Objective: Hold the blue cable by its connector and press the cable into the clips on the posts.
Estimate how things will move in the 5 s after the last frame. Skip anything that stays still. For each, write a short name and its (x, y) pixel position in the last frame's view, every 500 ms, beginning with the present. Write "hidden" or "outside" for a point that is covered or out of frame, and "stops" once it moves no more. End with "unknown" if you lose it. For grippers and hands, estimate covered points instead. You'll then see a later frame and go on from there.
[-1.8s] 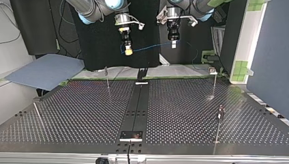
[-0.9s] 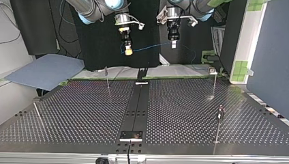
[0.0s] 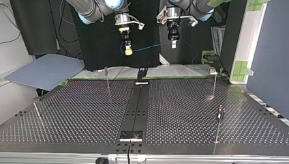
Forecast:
robot's left gripper: (174, 47) (174, 47) (174, 47) (174, 47) (174, 47) (174, 47) (174, 47) (174, 47) (174, 47) (175, 43) (175, 41)
robot's right gripper: (129, 52) (129, 52) (129, 52) (129, 52) (129, 52) (129, 52) (129, 52) (129, 52) (129, 52) (133, 46) (133, 45)

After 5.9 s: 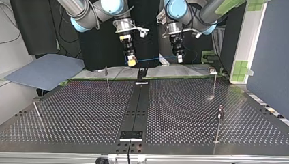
blue cable: (174, 57) (176, 66) (179, 75) (189, 76) (195, 78) (200, 81) (207, 89) (211, 94) (211, 96) (212, 99) (213, 103)
robot's left gripper: (180, 61) (182, 72) (198, 83) (216, 82) (221, 80) (225, 84) (241, 98) (240, 103) (234, 104) (238, 106) (244, 112)
robot's right gripper: (133, 62) (127, 70) (128, 75) (130, 78) (136, 83) (141, 90) (148, 92) (154, 92) (155, 92) (153, 95) (152, 97)

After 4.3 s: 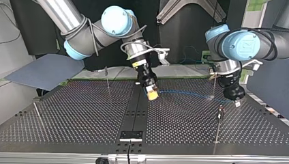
blue cable: (212, 98) (212, 101) (213, 104) (213, 107) (212, 114) (211, 114) (210, 114) (209, 114) (209, 115) (207, 116) (206, 118)
robot's left gripper: (238, 105) (241, 110) (244, 114) (246, 119) (246, 127) (247, 132) (246, 135) (246, 133) (244, 129) (235, 118) (227, 111)
robot's right gripper: (154, 94) (153, 96) (150, 98) (148, 100) (140, 104) (132, 110) (132, 117) stops

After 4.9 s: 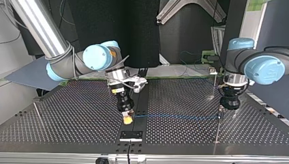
robot's left gripper: (229, 113) (227, 104) (232, 95) (227, 92) (223, 97) (224, 97) (226, 97) (232, 95) (227, 98) (219, 102) (204, 115)

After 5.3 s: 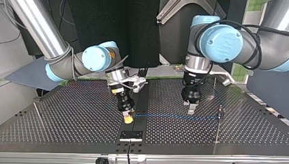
blue cable: (206, 119) (206, 119) (206, 119) (206, 119) (206, 118) (206, 118) (207, 117) (208, 116) (209, 113) (207, 109) (204, 106)
robot's left gripper: (189, 108) (190, 108) (195, 115) (195, 121) (193, 124) (197, 126) (198, 125) (195, 123) (185, 111) (170, 96) (165, 87)
robot's right gripper: (131, 117) (130, 117) (130, 117) (130, 117) (130, 117) (130, 116) (130, 116) (130, 115) (126, 104) (122, 92) (116, 81)

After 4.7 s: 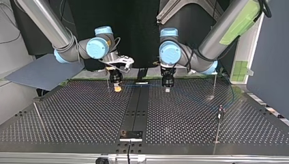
blue cable: (205, 107) (203, 105) (200, 103) (197, 103) (195, 101) (193, 98) (190, 96) (188, 92) (187, 85) stops
robot's left gripper: (168, 91) (161, 84) (154, 79) (145, 72) (137, 70) (131, 66) (128, 62) (126, 62) (121, 62) (121, 63) (119, 66)
robot's right gripper: (119, 87) (114, 77) (105, 70) (99, 62) (97, 57) (90, 58) (87, 60) (88, 63) (88, 63) (88, 61) (84, 66)

